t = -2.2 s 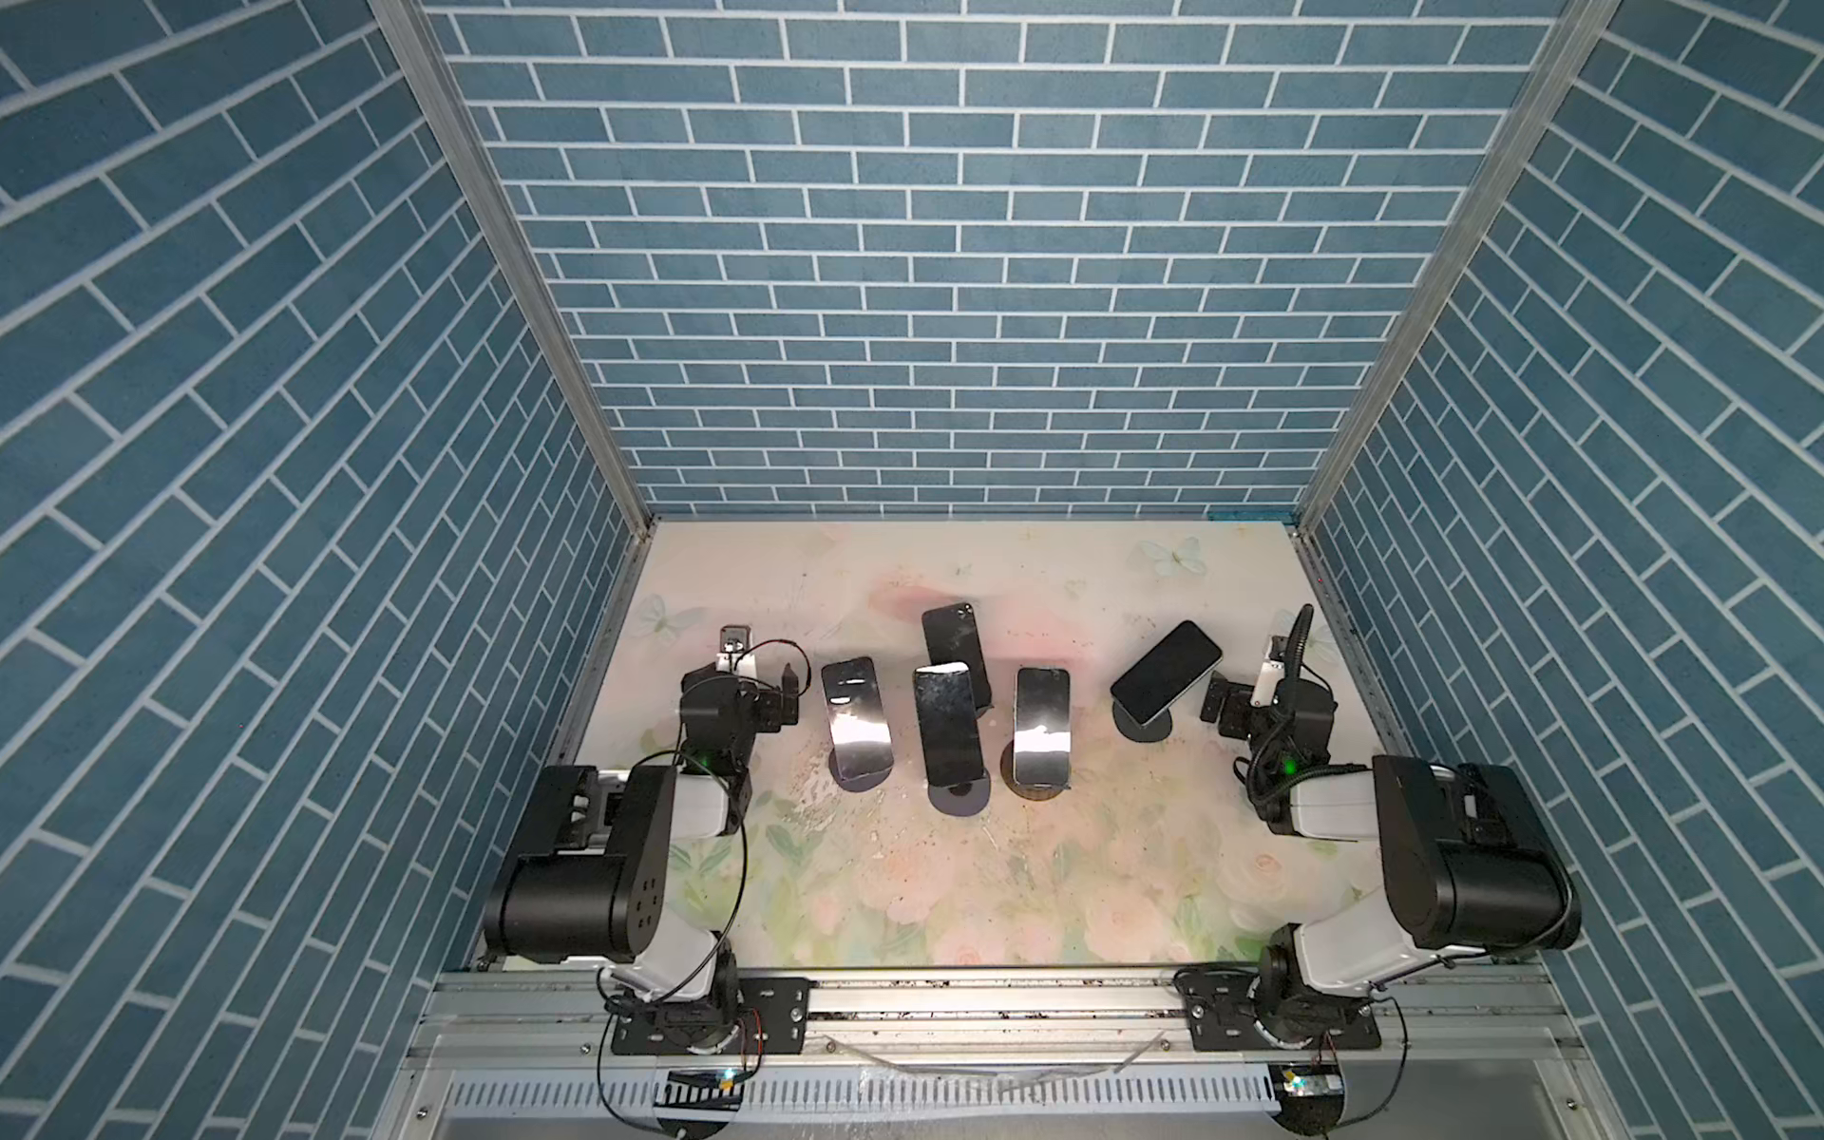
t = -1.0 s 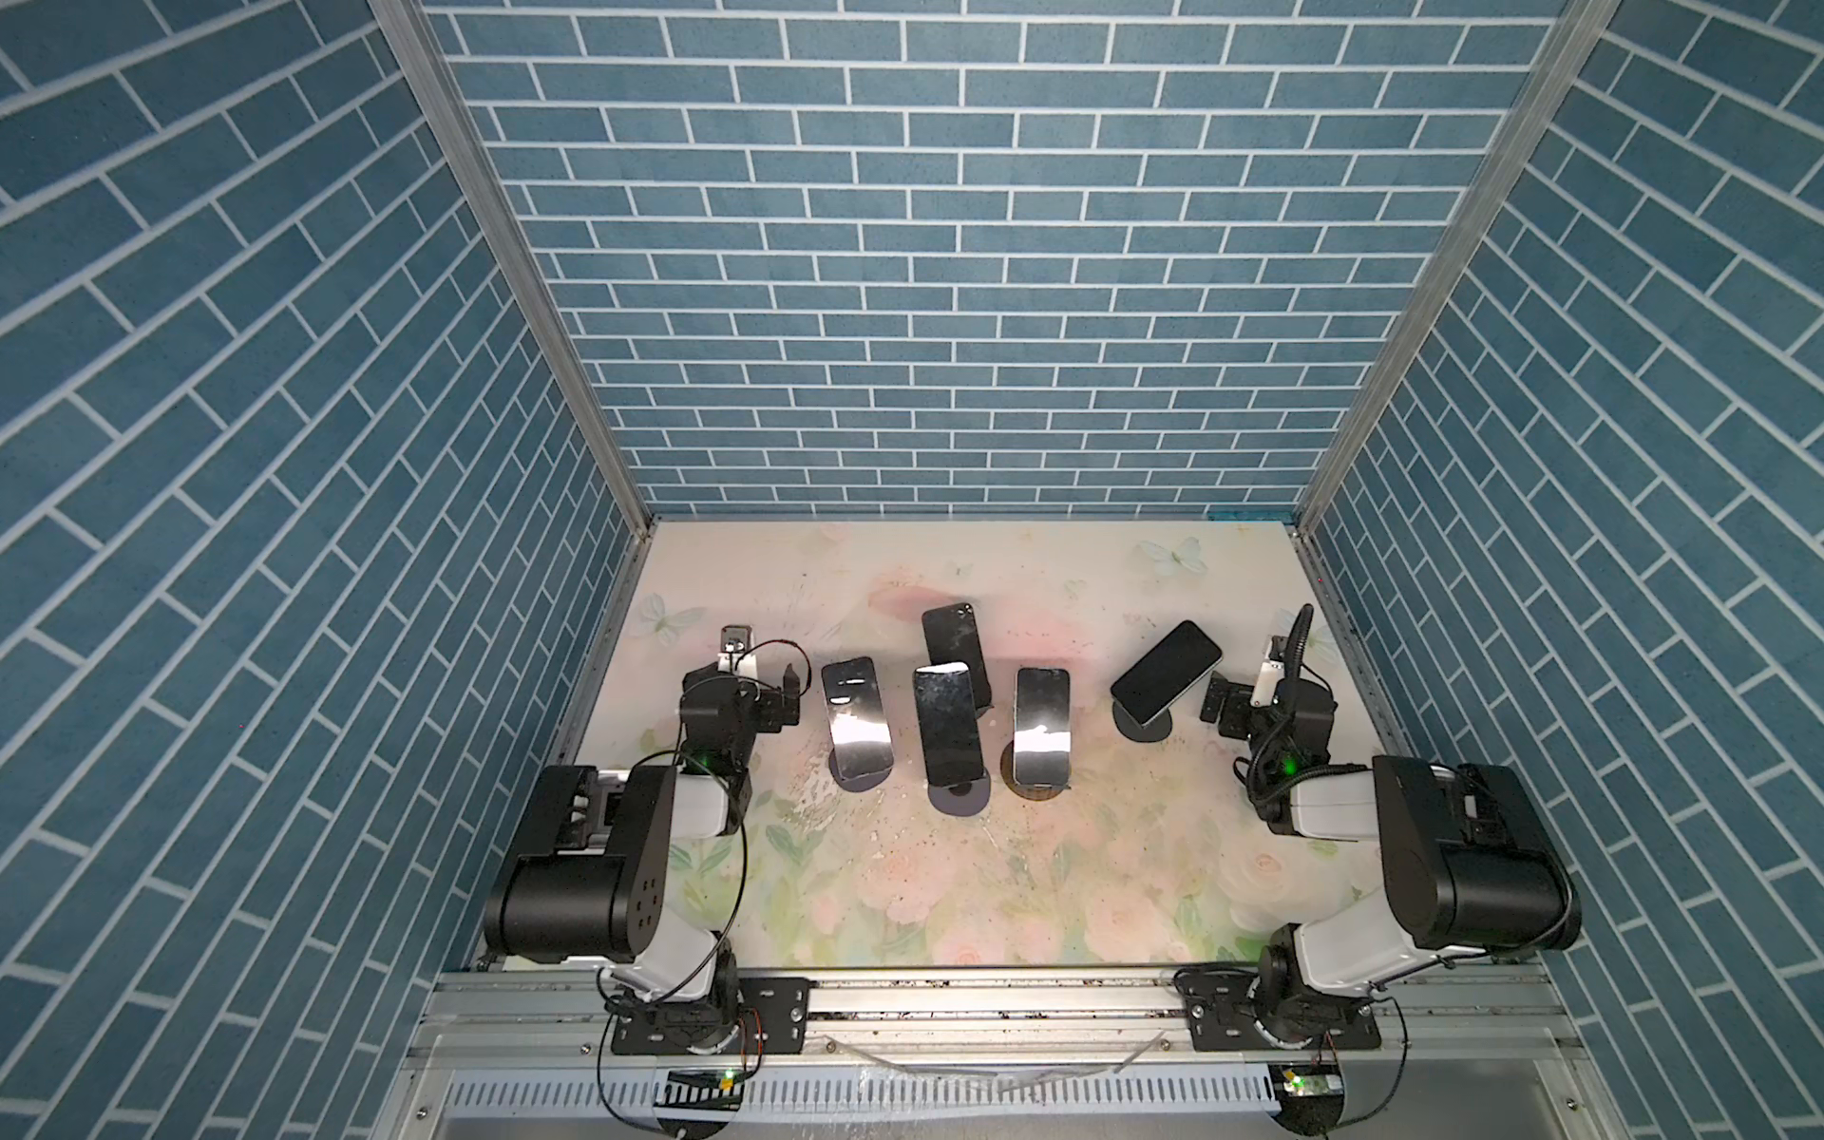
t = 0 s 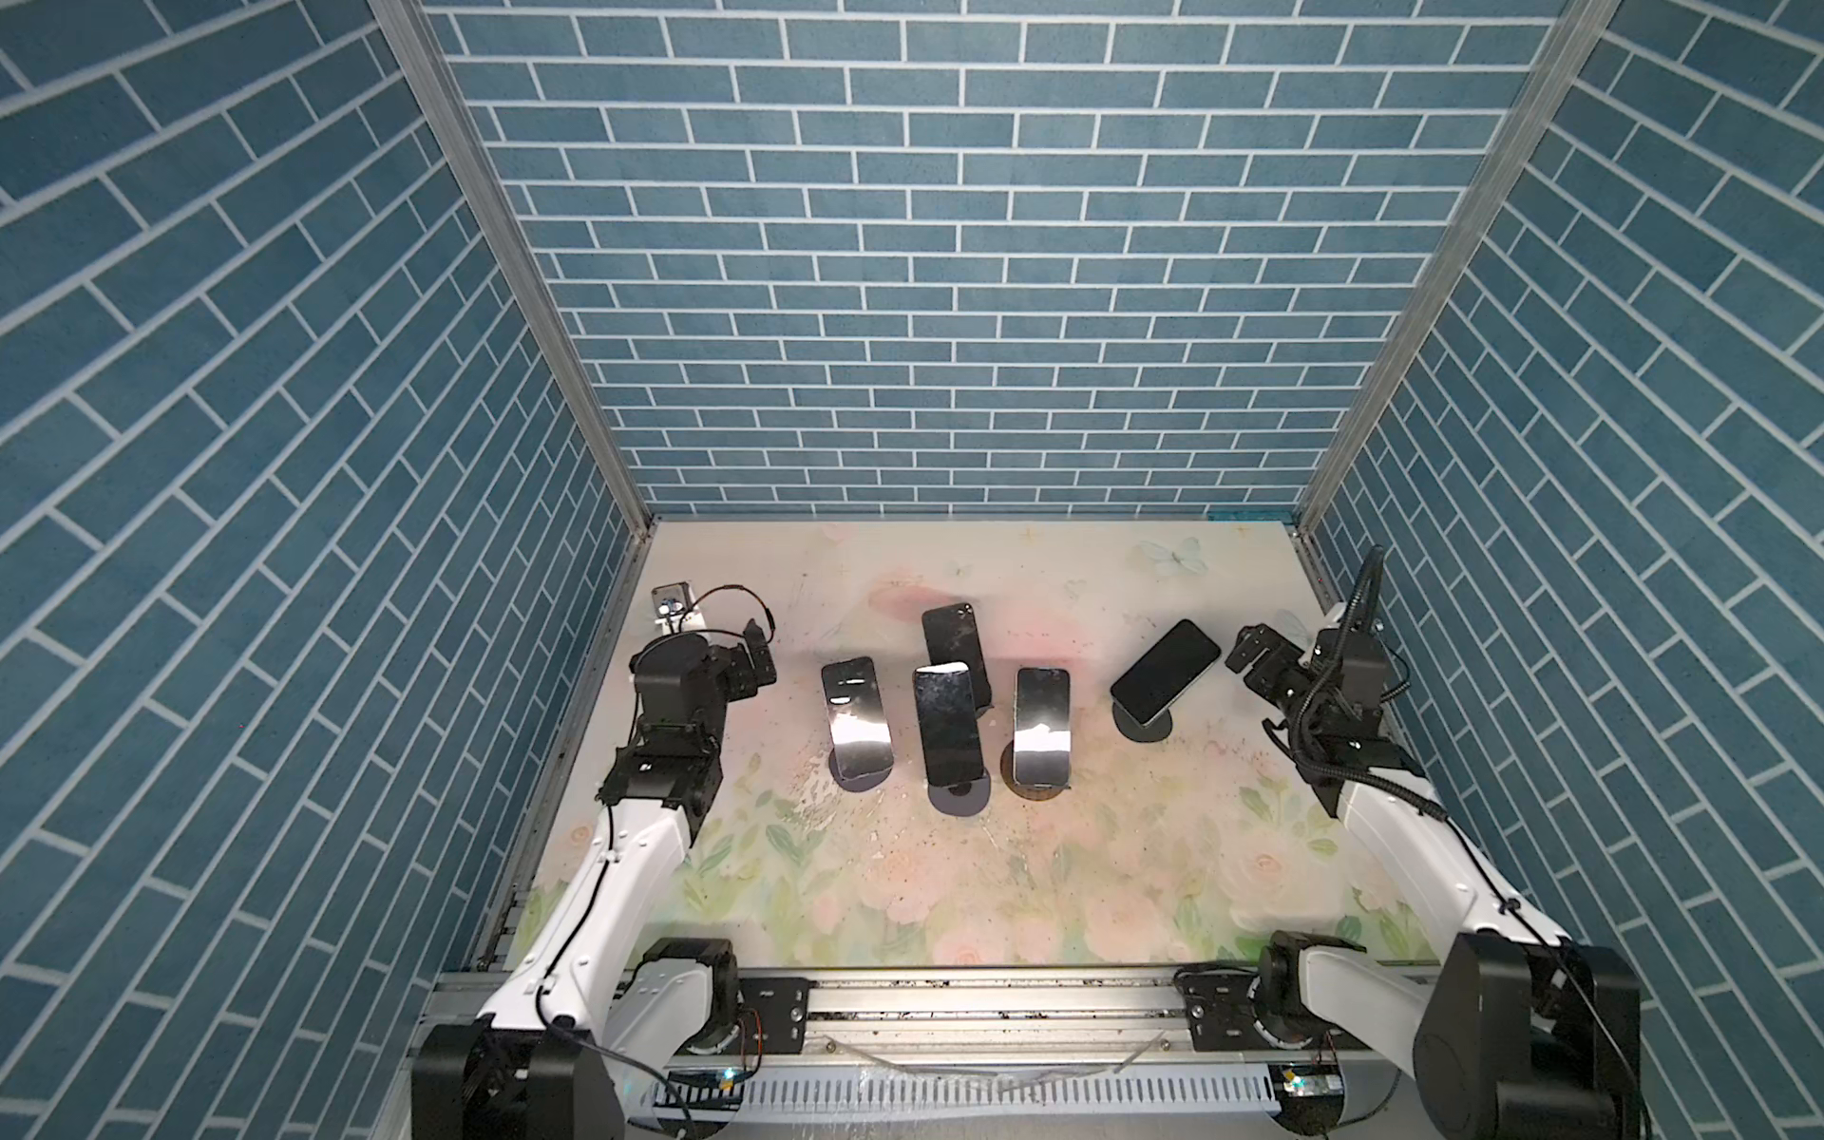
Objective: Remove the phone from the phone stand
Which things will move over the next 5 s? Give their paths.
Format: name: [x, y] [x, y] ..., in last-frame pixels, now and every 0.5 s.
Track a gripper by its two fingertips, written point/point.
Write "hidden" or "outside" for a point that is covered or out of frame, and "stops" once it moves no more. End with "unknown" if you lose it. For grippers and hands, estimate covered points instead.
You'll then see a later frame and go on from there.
black phone: [1166, 670] [1166, 670] [1166, 670] [1166, 670] [1164, 671] [1162, 673] [1160, 674] [1160, 671] [1187, 661] [1236, 683] [1239, 712]
robot's left gripper: [676, 640]/[754, 624] [741, 640]/[814, 627] [798, 645]/[867, 642] stops
robot's right gripper: [1243, 631]/[1296, 669] [1260, 617]/[1318, 662] [1182, 623]/[1248, 657] [1160, 632]/[1225, 664] [1151, 636]/[1214, 667] [1144, 633]/[1205, 661] [1150, 642]/[1194, 662] [1147, 639]/[1192, 657] [1157, 609]/[1204, 627] [1245, 632]/[1293, 658] [1215, 684]/[1261, 701]

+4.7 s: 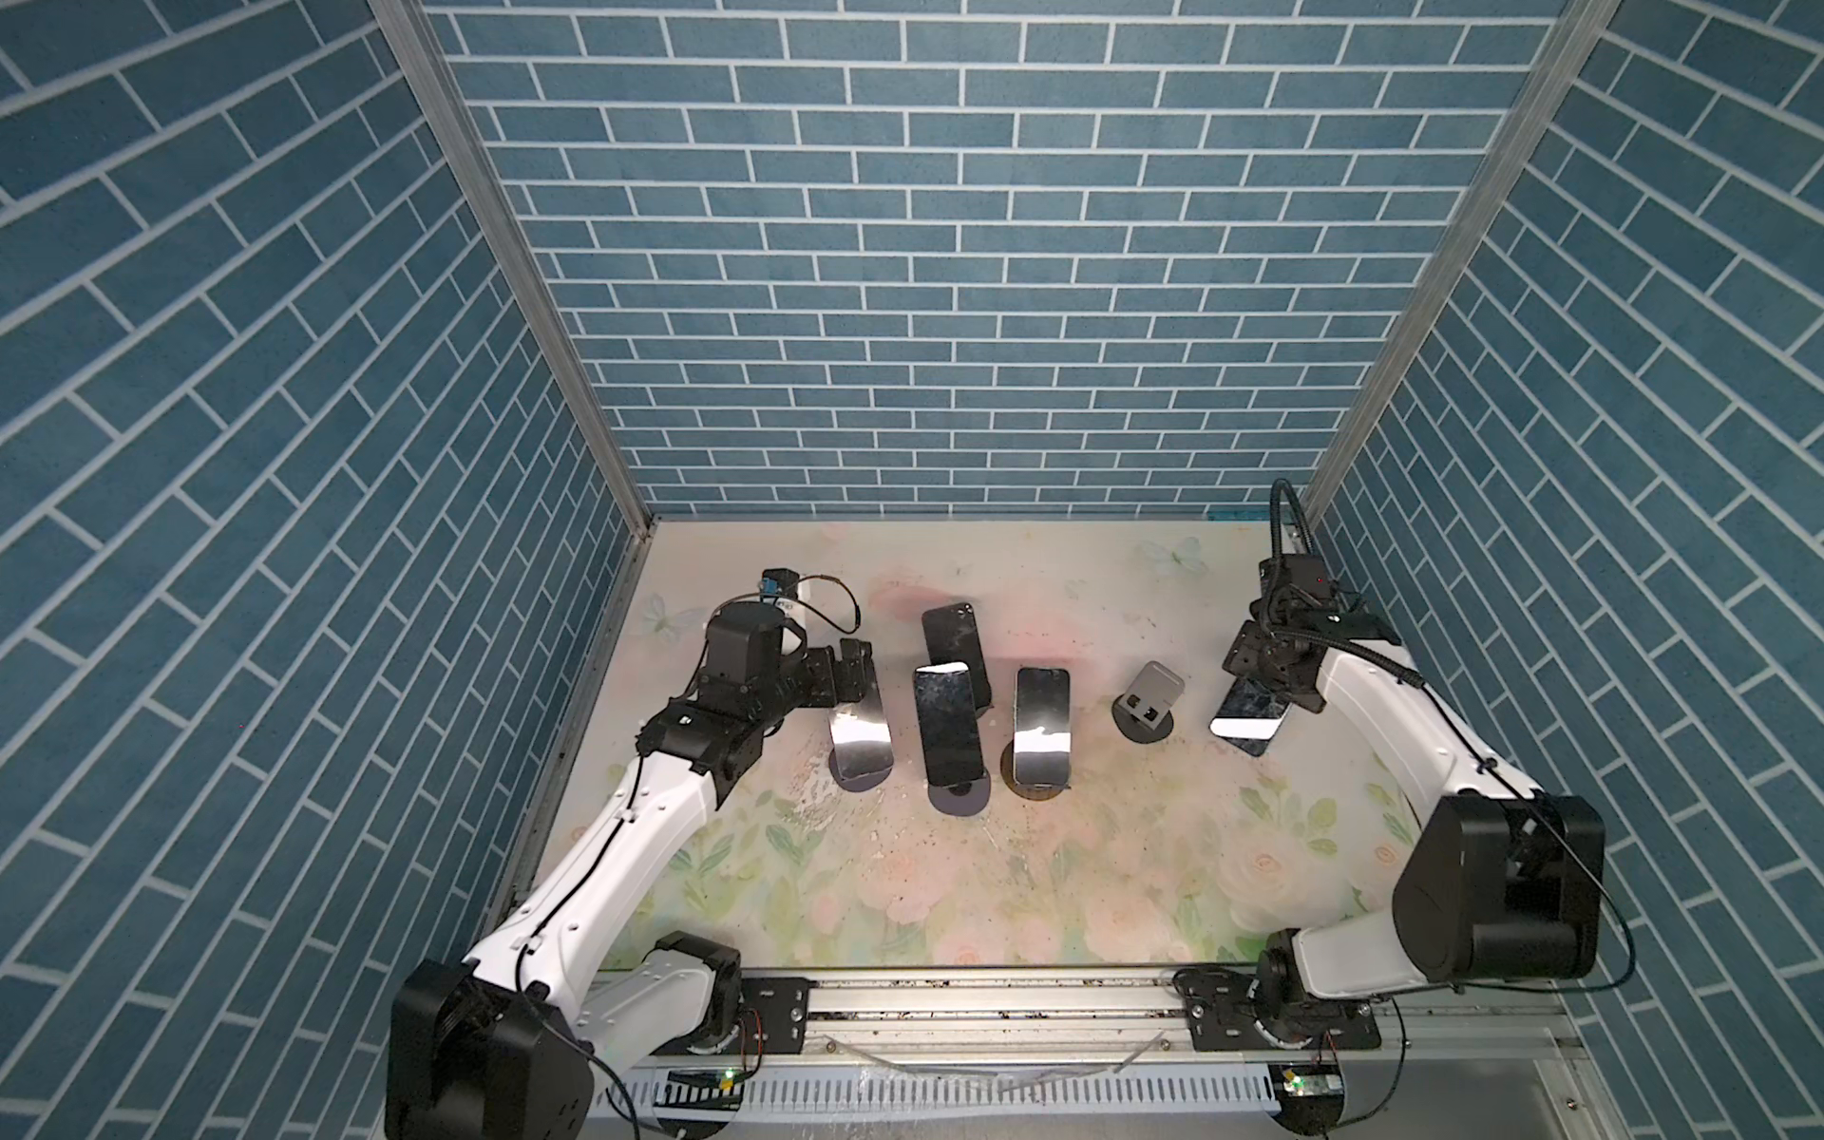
black phone: [1257, 704] [1223, 718] [1211, 695] stops
robot's right gripper: [1242, 660]/[1291, 683] [1201, 683]/[1247, 698] [1189, 667]/[1233, 679] [1185, 660]/[1228, 671] [1183, 657]/[1227, 666] [1182, 657]/[1226, 665] [1176, 659]/[1225, 668] [1181, 652]/[1231, 662] [1152, 634]/[1214, 646] [1124, 663]/[1189, 678] [1119, 682]/[1176, 696]

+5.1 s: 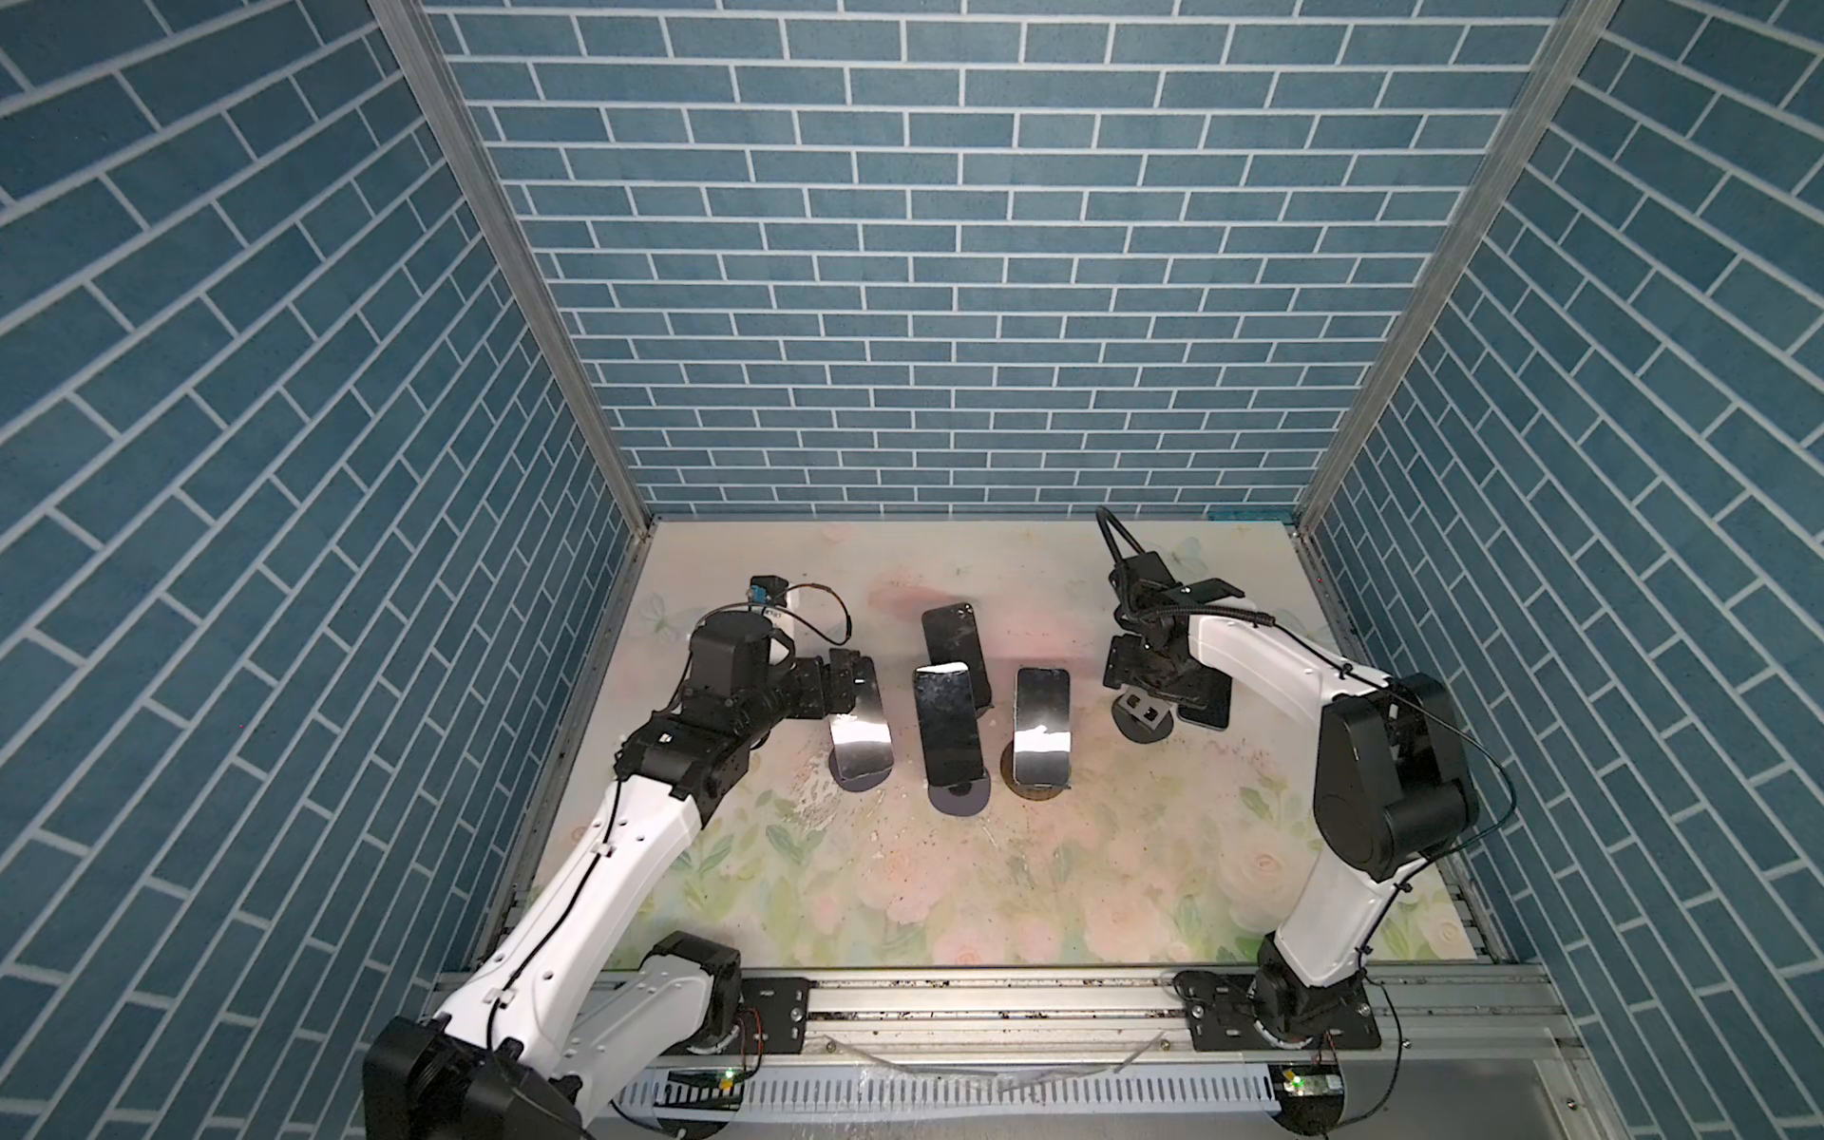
grey phone stand: [1146, 704] [1140, 698] [1131, 678] [1095, 629] [1080, 614] stops
robot's left gripper: [787, 656]/[859, 657] [788, 657]/[860, 658] [791, 654]/[862, 653] [787, 656]/[858, 656] [787, 662]/[858, 661] [793, 667]/[863, 663] [805, 669]/[879, 666] [822, 704]/[895, 703] [824, 703]/[897, 700] [838, 684]/[911, 685] [845, 673]/[917, 677]
robot's right gripper: [1119, 683]/[1174, 696] [1122, 677]/[1159, 686] [1112, 658]/[1148, 665] [1078, 603]/[1111, 604] [1055, 599]/[1093, 594] [1054, 590]/[1105, 583] [1078, 565]/[1140, 568] [1033, 671]/[1100, 665] [1009, 721]/[1076, 709] [1004, 735]/[1070, 724] [1004, 740]/[1065, 732]

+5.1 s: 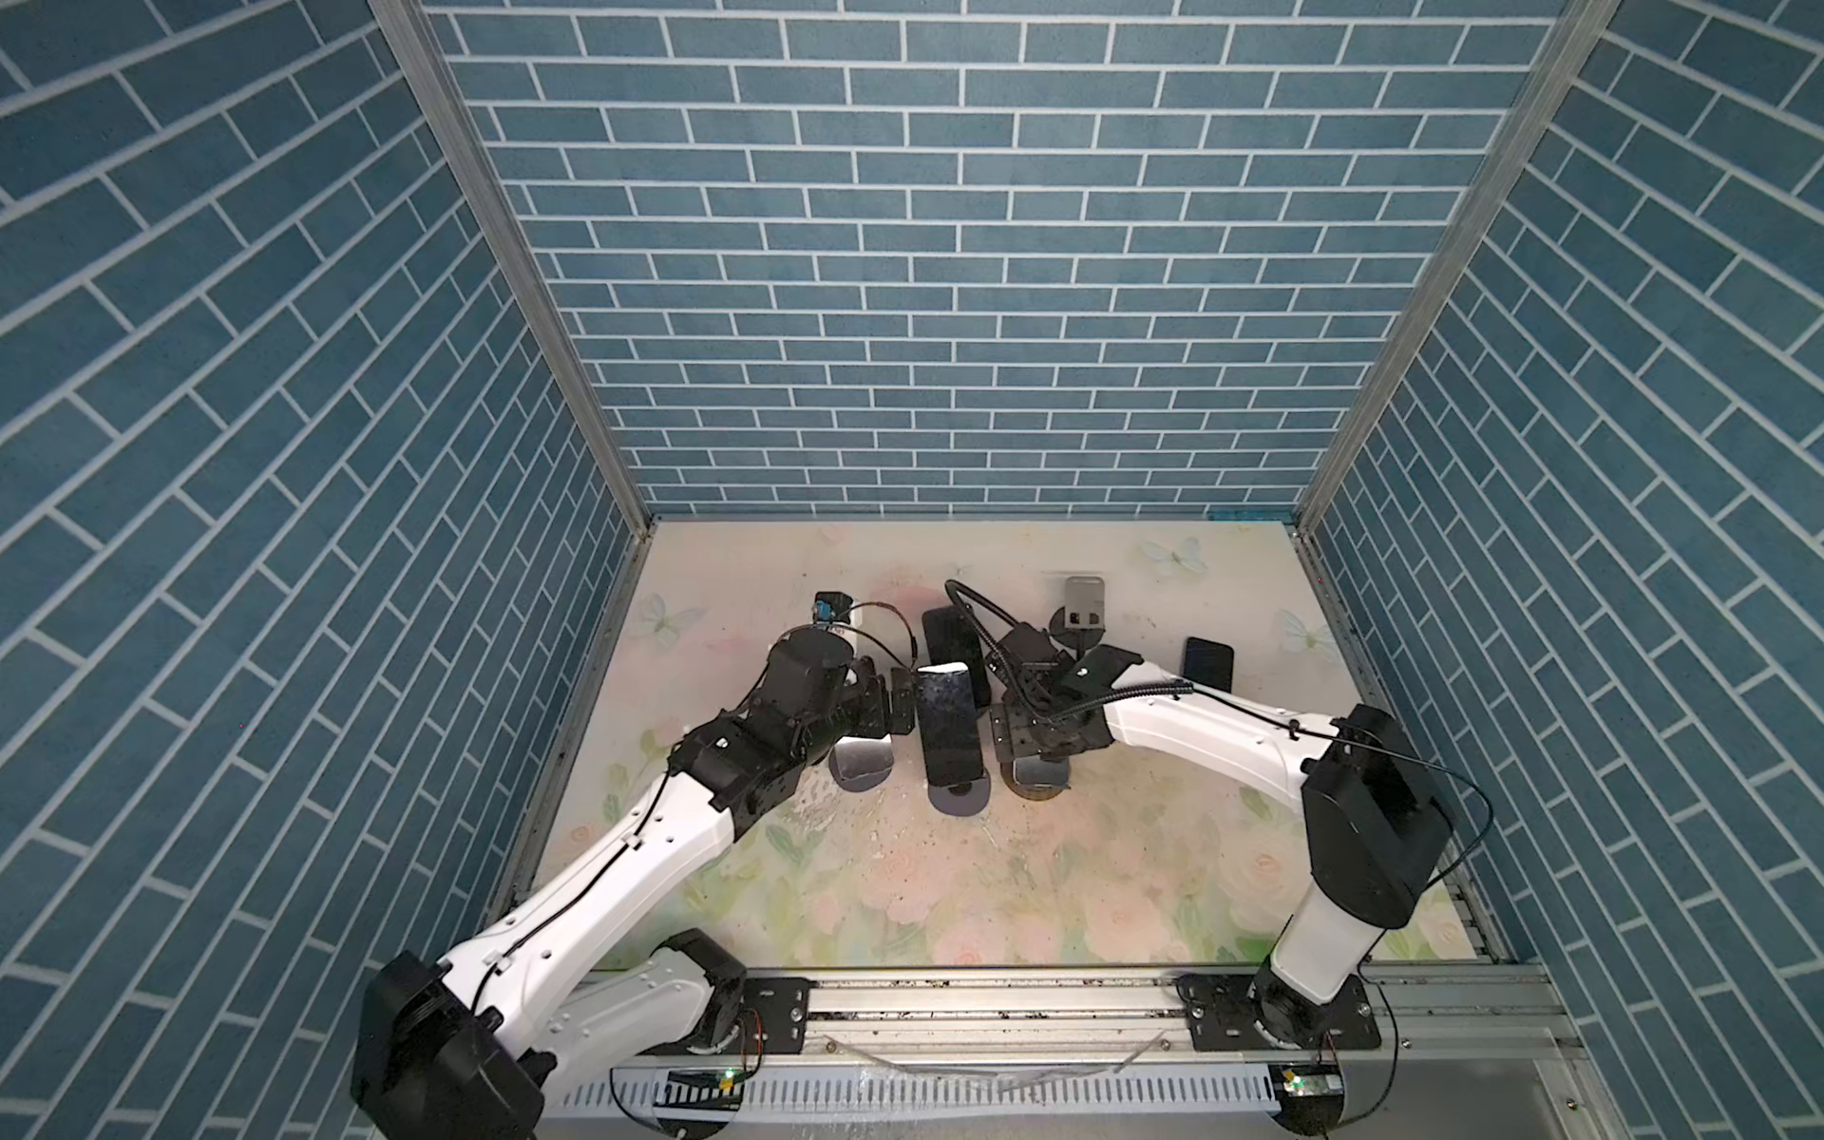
glossy dark phone: [1043, 730] [1043, 730] [1043, 724] [1072, 684] [1101, 696] [1130, 721] [1141, 709] [1144, 692] stops
robot's right gripper: [1003, 741]/[1064, 733] [1009, 741]/[1057, 736] [1008, 738]/[1056, 733] [1028, 687]/[1077, 688] [1116, 689]/[1166, 699] [1115, 722]/[1162, 730] [1114, 706]/[1159, 711] [1117, 691]/[1161, 698] stops

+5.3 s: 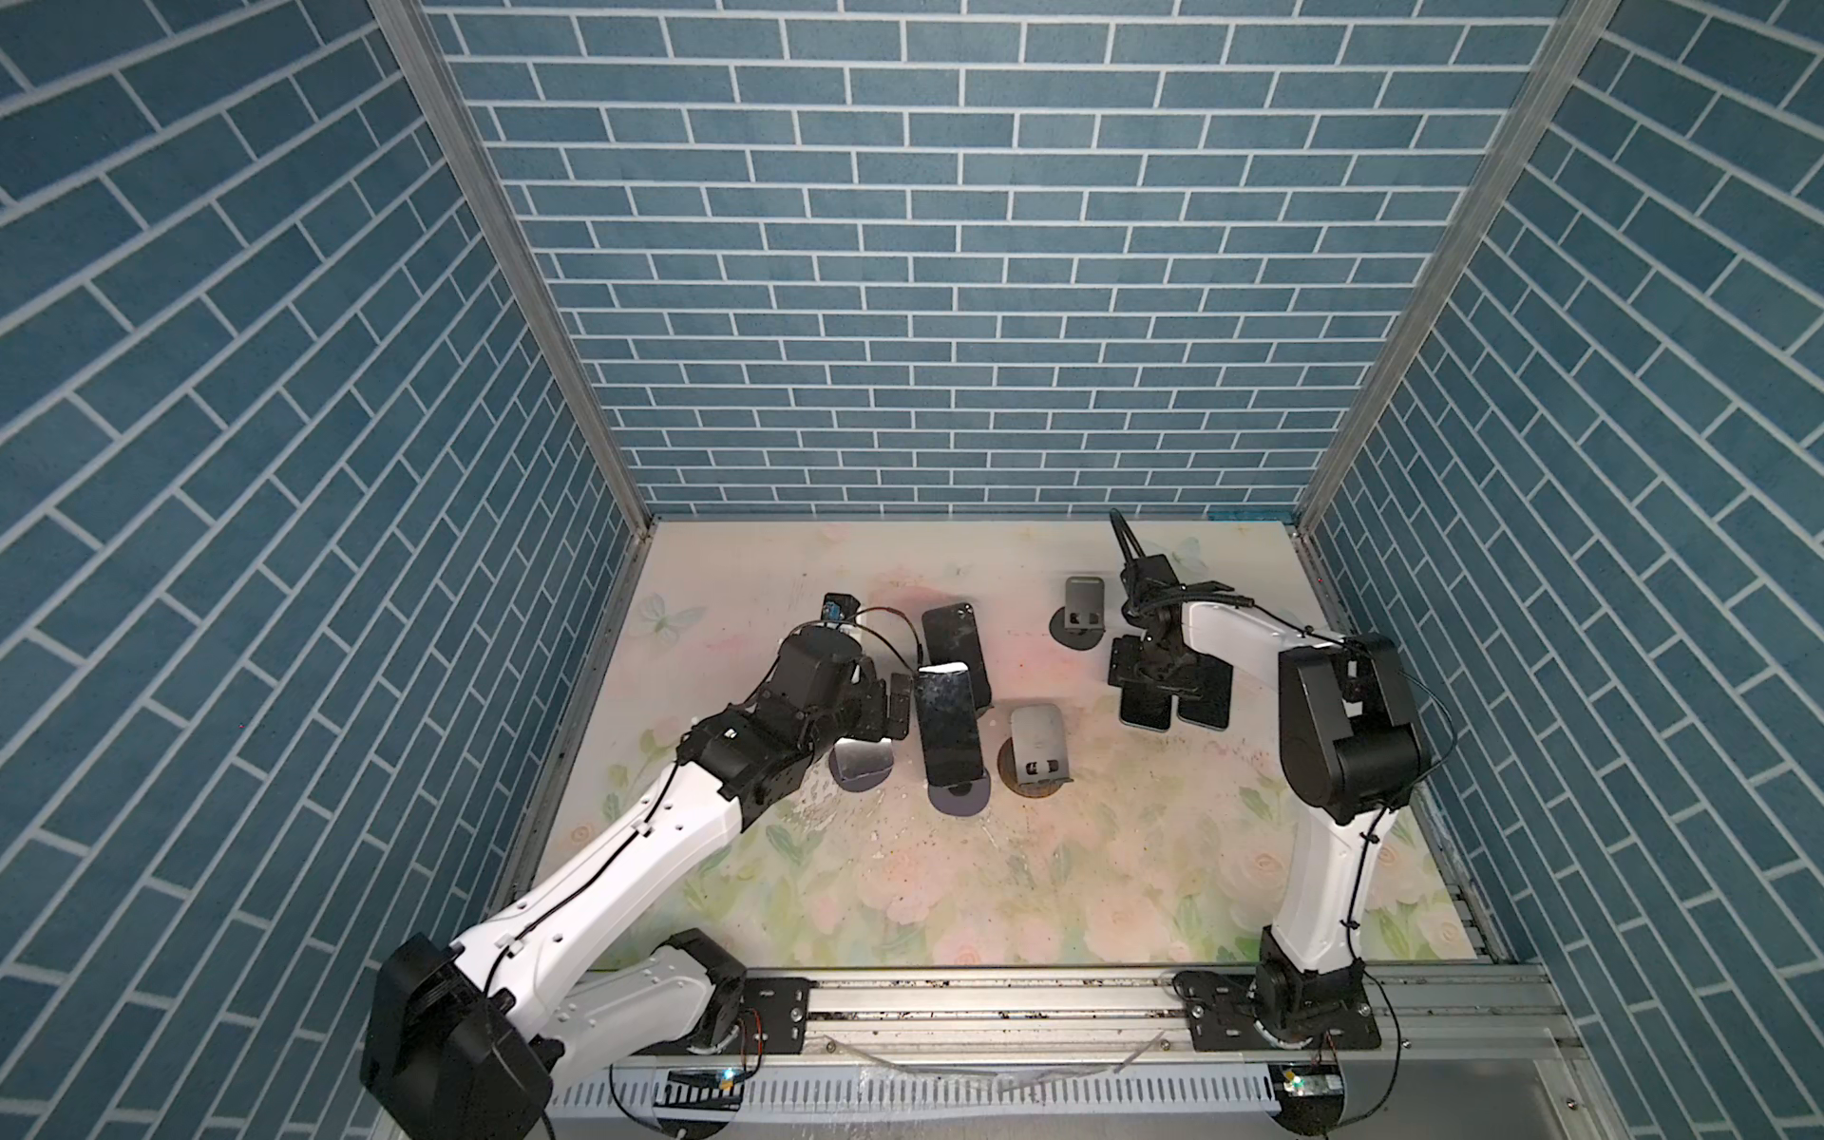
phone stand with brown base: [1035, 750] [1035, 750] [1035, 750] [1035, 750] [1035, 750] [1035, 750] [1066, 704] [1039, 651] [1020, 630] stops
robot's right gripper: [1121, 682]/[1170, 690] [1105, 658]/[1161, 662] [1038, 680]/[1095, 671] [1008, 716]/[1063, 701] [1002, 741]/[1050, 726] [1006, 738]/[1047, 727] [1041, 695]/[1083, 687] [1014, 637]/[1053, 632] [995, 614]/[1032, 609] [992, 613]/[1039, 607] [1004, 606]/[1056, 598]

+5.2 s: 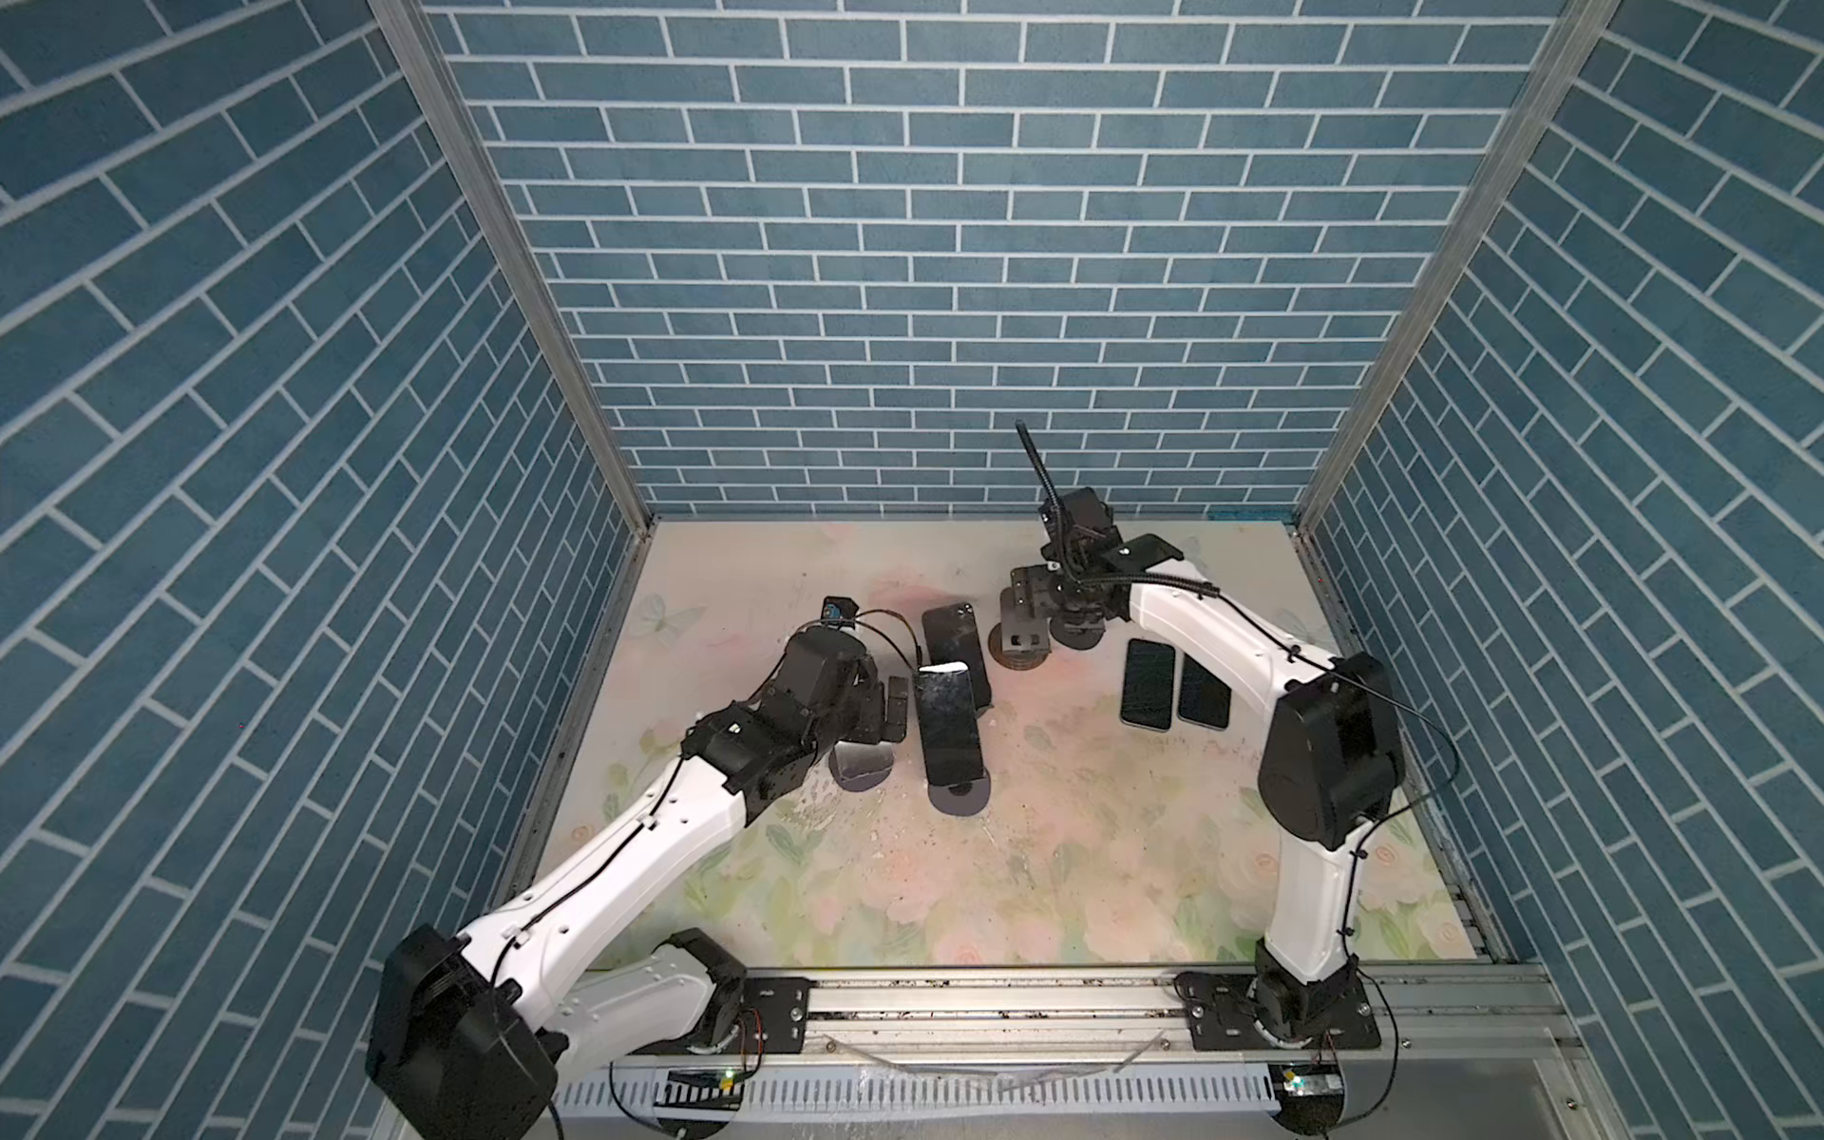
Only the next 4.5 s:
robot's left gripper: [830, 682]/[905, 690] [833, 685]/[907, 691] [852, 699]/[926, 709] [880, 701]/[956, 709] [899, 700]/[975, 701] [907, 703]/[981, 705] [916, 704]/[984, 706] [926, 705]/[981, 706] [927, 703]/[983, 705] [901, 680]/[959, 682]
robot's right gripper: [1017, 598]/[1071, 591] [1061, 642]/[1118, 637] [1067, 652]/[1126, 649] [1076, 654]/[1136, 651] [1094, 666]/[1154, 665] [1102, 670]/[1162, 669] stops

